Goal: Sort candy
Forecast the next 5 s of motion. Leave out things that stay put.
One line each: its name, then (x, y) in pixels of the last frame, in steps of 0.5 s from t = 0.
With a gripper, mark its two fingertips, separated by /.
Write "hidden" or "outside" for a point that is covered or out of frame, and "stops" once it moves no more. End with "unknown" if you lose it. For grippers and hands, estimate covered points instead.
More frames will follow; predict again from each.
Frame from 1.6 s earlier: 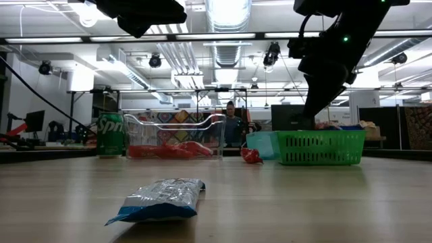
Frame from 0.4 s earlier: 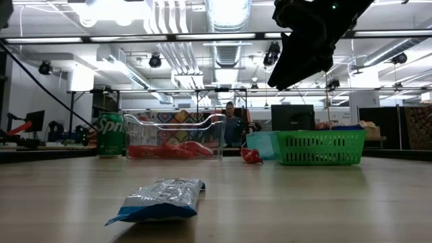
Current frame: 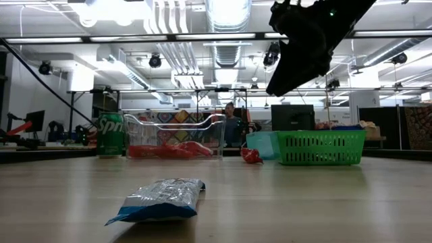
white and blue Hershey's candy bar: hidden hidden hidden hidden (99, 22) (109, 15) (133, 11) (228, 17) (251, 59) (273, 101) hidden
robot's left gripper: outside outside outside outside (92, 11)/(92, 11) (138, 9)/(138, 9) outside outside (260, 57)/(260, 57) (273, 93)/(275, 93) (269, 88)/(277, 86)
robot's right gripper: (271, 92)/(277, 94) (269, 91)/(275, 93) (269, 91)/(275, 93) (274, 87)/(278, 90) (274, 86)/(278, 89) (275, 88)/(279, 90) (280, 95)/(283, 97) (302, 75)/(299, 78) (306, 59)/(304, 60) (307, 54)/(306, 58) (307, 57)/(306, 62)

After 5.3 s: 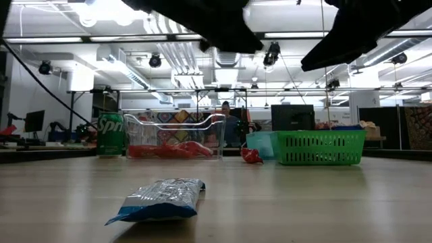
white and blue Hershey's candy bar: hidden hidden hidden hidden hidden (124, 37) (183, 26) (252, 14) (253, 16) (285, 108) (286, 124)
robot's left gripper: (258, 52)/(264, 49) (164, 42)/(164, 34) outside outside outside (89, 55)/(89, 55) outside outside outside (202, 59)/(202, 58) (196, 72)/(196, 69)
robot's right gripper: (304, 63)/(303, 67) (290, 75)/(292, 80) (286, 73)/(288, 79) (285, 69)/(286, 77) (289, 56)/(288, 66) (304, 22)/(297, 36) outside/(267, 0) outside outside (278, 98)/(279, 98) (281, 113)/(287, 112)

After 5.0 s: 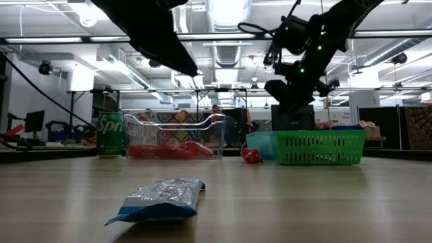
white and blue Hershey's candy bar: (161, 200) (161, 200) (161, 200) (161, 200) (166, 198) (199, 195) (224, 188) (207, 186) (200, 183) (184, 174) (223, 105)
robot's left gripper: (196, 72)/(196, 69) (174, 109)/(164, 103) (189, 142)/(153, 143) (182, 161)/(133, 176) (189, 190)/(142, 211) (189, 195)/(178, 200) (192, 172)/(191, 172) (196, 115)/(195, 115) (182, 85)/(182, 85) outside (146, 42)/(146, 42)
robot's right gripper: (281, 113)/(287, 112) (265, 71)/(270, 76) (281, 32)/(280, 45) outside/(316, 19) outside/(314, 20) (316, 16)/(308, 35) (308, 59)/(298, 72) (258, 95)/(253, 104) (218, 159)/(218, 160) (209, 186)/(211, 183) (231, 98)/(231, 98)

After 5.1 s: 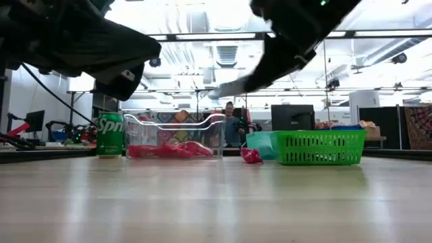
white and blue Hershey's candy bar: (234, 88) (276, 111) (279, 128) hidden hidden hidden hidden hidden hidden hidden hidden
robot's left gripper: (154, 46)/(154, 46) (169, 45)/(169, 45) (176, 52)/(176, 52) (179, 53)/(179, 53) (183, 58)/(183, 58) (190, 41)/(190, 41) (193, 36)/(193, 36) (193, 36)/(193, 36) (192, 39)/(192, 39) (195, 34)/(195, 34) (195, 34)/(195, 34)
robot's right gripper: (249, 89)/(249, 89) (280, 106)/(281, 105) (273, 120)/(278, 119) (257, 93)/(260, 100) (291, 83)/(293, 94) (427, 97)/(423, 104) outside outside outside outside (308, 61)/(308, 61)

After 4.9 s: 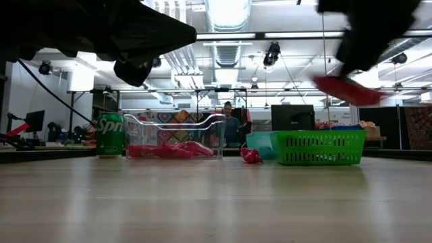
red wrapped candy: (348, 90) (231, 163) (186, 160) (184, 161) (186, 156) (189, 142) (193, 128) (189, 127) (181, 134) (172, 142) (171, 146)
robot's left gripper: (195, 34)/(195, 34) (203, 15)/(203, 14) (214, 41)/(215, 33) (203, 87)/(200, 82) (209, 114)/(203, 117) (176, 160)/(166, 165) (182, 149)/(182, 149) (182, 92)/(182, 92) (163, 110)/(163, 110) (164, 106)/(164, 106) (164, 106)/(168, 107)
robot's right gripper: (343, 79)/(343, 79) (247, 11)/(247, 11) (256, 37)/(256, 38) (257, 43)/(257, 43) (258, 44)/(258, 45) (260, 46)/(260, 46) (260, 46)/(260, 46) (260, 46)/(260, 46) (260, 49)/(260, 50) (260, 54)/(260, 54) (255, 66)/(255, 67)

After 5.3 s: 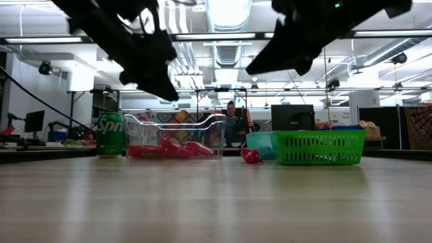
red wrapped candy: (251, 156) (251, 156) (251, 156) (251, 156) (252, 156) (252, 155) (254, 155) (257, 156) (261, 156) stops
robot's left gripper: (173, 100)/(177, 100) (152, 58)/(155, 54) (134, 35)/(135, 29) (131, 37)/(131, 32) (131, 37)/(132, 32) (130, 39)/(130, 34) stops
robot's right gripper: (249, 71)/(249, 71) (257, 98)/(257, 98) (251, 128)/(251, 128) (252, 159)/(252, 159) (235, 147)/(235, 147) (242, 135)/(243, 134) (249, 152)/(249, 151) (247, 162)/(247, 161) (221, 136)/(221, 136) (225, 121)/(225, 121) (247, 133)/(248, 131)

